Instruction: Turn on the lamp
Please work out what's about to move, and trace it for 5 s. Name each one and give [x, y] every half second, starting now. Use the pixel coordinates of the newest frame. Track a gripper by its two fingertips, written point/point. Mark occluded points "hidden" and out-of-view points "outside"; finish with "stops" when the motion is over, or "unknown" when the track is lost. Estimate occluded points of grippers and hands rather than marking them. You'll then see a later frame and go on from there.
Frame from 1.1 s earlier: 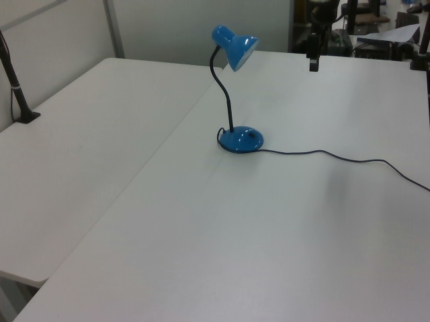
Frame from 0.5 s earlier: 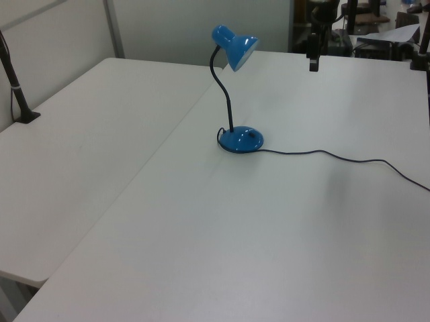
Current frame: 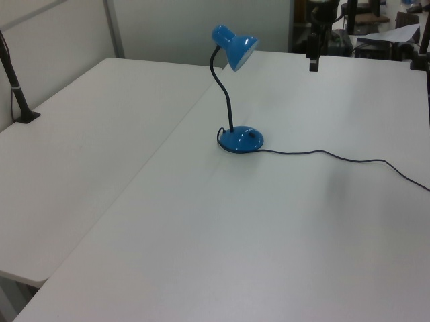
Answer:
gripper: [323, 56]/[314, 71] [321, 62]/[316, 72] [317, 68]/[317, 68] [294, 86]/[294, 86] [270, 118]/[270, 118] [262, 125]/[261, 126] [252, 130]/[252, 130] [250, 131]/[250, 131] [250, 132]/[250, 132] [249, 131]/[249, 131] [272, 129]/[272, 129]

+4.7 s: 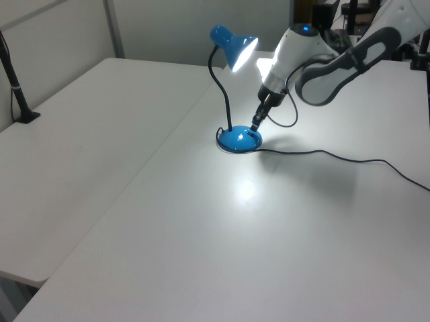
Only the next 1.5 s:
gripper: [252, 130]/[252, 130] [286, 116]/[285, 117] [312, 76]/[308, 83] [316, 57]/[307, 72]

